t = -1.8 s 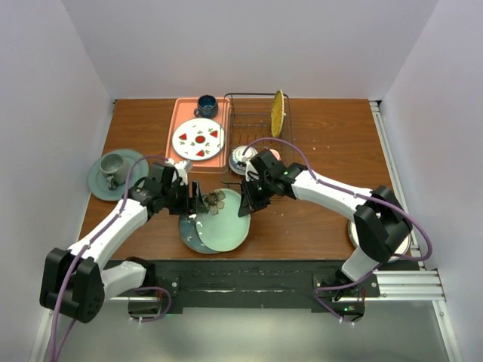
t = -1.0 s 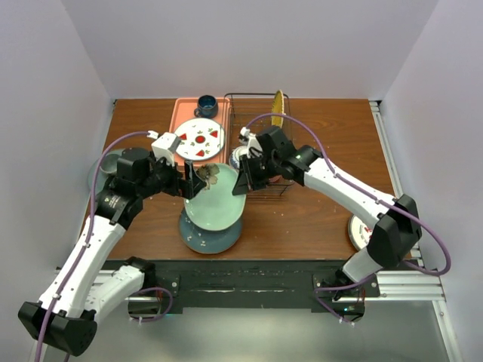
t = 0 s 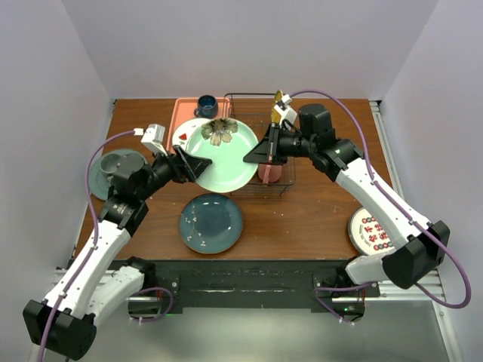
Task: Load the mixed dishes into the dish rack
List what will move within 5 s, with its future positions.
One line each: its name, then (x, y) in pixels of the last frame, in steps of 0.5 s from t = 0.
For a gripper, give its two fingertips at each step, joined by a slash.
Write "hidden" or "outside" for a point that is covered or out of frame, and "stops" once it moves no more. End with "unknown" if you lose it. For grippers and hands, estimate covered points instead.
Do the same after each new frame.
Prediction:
mint green flower plate: (223, 155) (227, 148) (231, 144) (237, 138) (249, 118) (265, 113) (269, 117) (268, 119) stops
robot's left gripper: (196, 158)/(210, 160) (206, 150)/(207, 150) (211, 148)/(212, 148) (215, 153)/(217, 152) (185, 136)/(206, 133) (175, 151)/(199, 147) (175, 152)/(200, 148) (177, 153)/(202, 149) stops
robot's right gripper: (246, 159)/(246, 159) (249, 149)/(249, 150) (246, 145)/(251, 146) (245, 142)/(247, 142) (264, 103)/(268, 103) (275, 115)/(279, 115) (273, 107)/(277, 106) (268, 108)/(271, 107) (267, 115)/(274, 114) (265, 109)/(282, 109) (261, 96)/(287, 97)

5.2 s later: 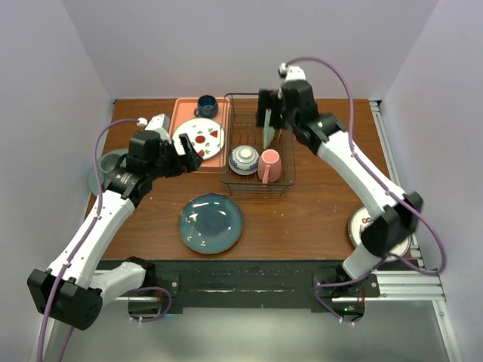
dark teal plate: (211, 223) (211, 223) (211, 223) (210, 223) (210, 225) (212, 227) (220, 220) (216, 215) (214, 210) (211, 204) (206, 194)
robot's left gripper: (177, 164)/(201, 159) (174, 201)/(197, 192) (174, 217)/(196, 207) (181, 226)/(192, 221) (180, 231)/(190, 225) (177, 229)/(195, 219) (175, 226)/(195, 215) (183, 229)/(203, 218) (190, 218)/(199, 209) (190, 206)/(190, 206) (180, 197)/(180, 197)
robot's right gripper: (257, 117)/(282, 116) (232, 204)/(247, 198) (237, 222)/(251, 218) (232, 222)/(241, 220) (235, 218)/(235, 218) (236, 221)/(236, 221) (246, 213)/(246, 213) (243, 209)/(244, 209) (242, 209)/(242, 209) (241, 210)/(241, 210) (233, 203)/(233, 203)

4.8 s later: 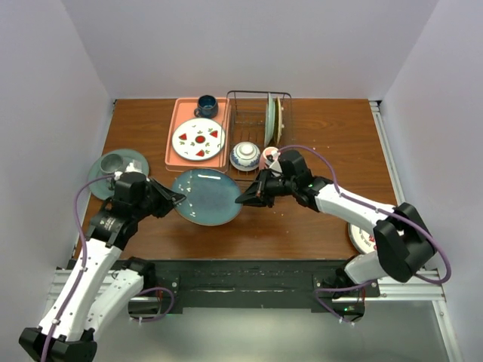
dark teal plate: (207, 197) (204, 190) (210, 180) (208, 142) (223, 98) (252, 110) (263, 115) stops
robot's left gripper: (183, 198)/(184, 197) (179, 193)/(180, 193) (185, 179)/(186, 179) (187, 155)/(197, 148) (181, 139)/(203, 132) (164, 146)/(190, 138) (164, 149)/(189, 141) (165, 153)/(190, 145) (165, 157)/(191, 149) (164, 161)/(190, 152) (164, 162)/(190, 154)
robot's right gripper: (236, 204)/(236, 204) (227, 196)/(232, 201) (218, 186)/(225, 192) (222, 155)/(223, 156) (236, 104)/(238, 104) (271, 117)/(273, 117) (273, 108)/(275, 108) (270, 113)/(272, 113) stops

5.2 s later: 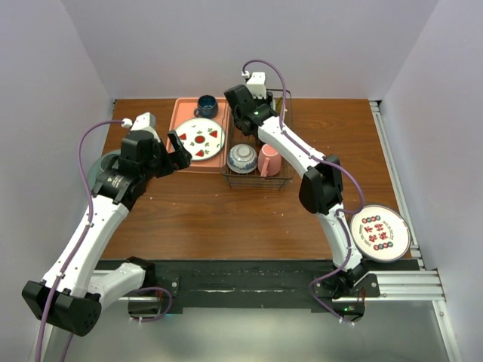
robot's left gripper: (164, 163)/(190, 155) (165, 164)/(190, 156) (166, 167)/(192, 159) (171, 170)/(196, 163) (178, 171)/(202, 166) (192, 164)/(214, 164) (205, 164)/(224, 166) (200, 169)/(220, 172) (194, 172)/(216, 176) (187, 175)/(210, 177) (184, 173)/(207, 175)
robot's right gripper: (260, 111)/(272, 112) (260, 110)/(275, 111) (263, 110)/(273, 111) (260, 109)/(278, 110) (257, 94)/(281, 97) (324, 134)/(344, 146) (352, 195)/(364, 206) (353, 206)/(366, 215) (352, 208)/(361, 212) (354, 213)/(360, 214) (360, 218)/(360, 218)

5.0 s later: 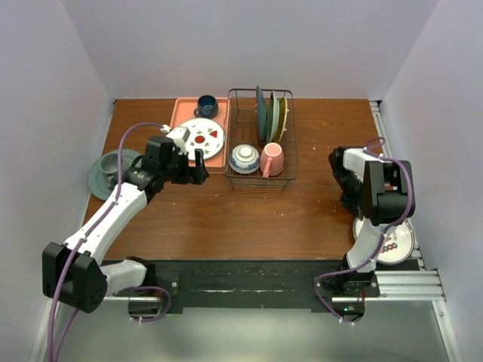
white plate with red characters: (384, 237) (353, 197) (340, 173) (334, 159) (334, 158) (334, 158) (334, 162) (331, 169) (330, 171) (332, 170) (335, 165)
robot's left gripper: (184, 173)/(207, 175) (183, 173)/(207, 174) (183, 172)/(207, 173) (185, 174)/(209, 174) (186, 172)/(210, 173) (190, 170)/(213, 172) (192, 171)/(215, 172) (194, 170)/(216, 171) (195, 170)/(217, 171) (197, 169)/(219, 171) (203, 169)/(223, 170)
robot's right gripper: (360, 218)/(360, 218) (330, 185)/(330, 185) (319, 162)/(319, 162) (303, 145)/(319, 150) (339, 149)/(355, 161) (338, 173)/(350, 186) (338, 179)/(342, 186) (341, 190)/(343, 193) (344, 191)/(344, 192) (349, 186)/(349, 186) (352, 174)/(352, 174)

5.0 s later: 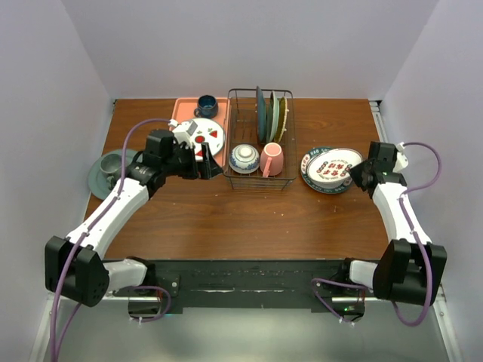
white plate with red characters: (335, 166) (336, 154) (318, 136) (279, 129) (261, 124) (263, 120) (267, 116) (256, 121) (248, 125) (249, 135) (248, 137)
robot's left gripper: (202, 169)/(222, 170) (208, 169)/(227, 170) (215, 158)/(232, 160) (229, 121)/(243, 124) (231, 114)/(244, 116) (218, 128)/(236, 124) (193, 126)/(214, 121) (216, 130)/(231, 128) (228, 124)/(229, 124) (233, 129)/(233, 129) (232, 130)/(234, 129)
robot's right gripper: (352, 175)/(352, 175) (354, 165)/(355, 165) (353, 135)/(353, 135) (313, 130)/(313, 130) (295, 132)/(295, 133) (297, 127)/(297, 127) (300, 124)/(300, 124) (289, 124)/(289, 124) (278, 129)/(278, 129) (272, 123)/(278, 127) (260, 132)/(261, 132)

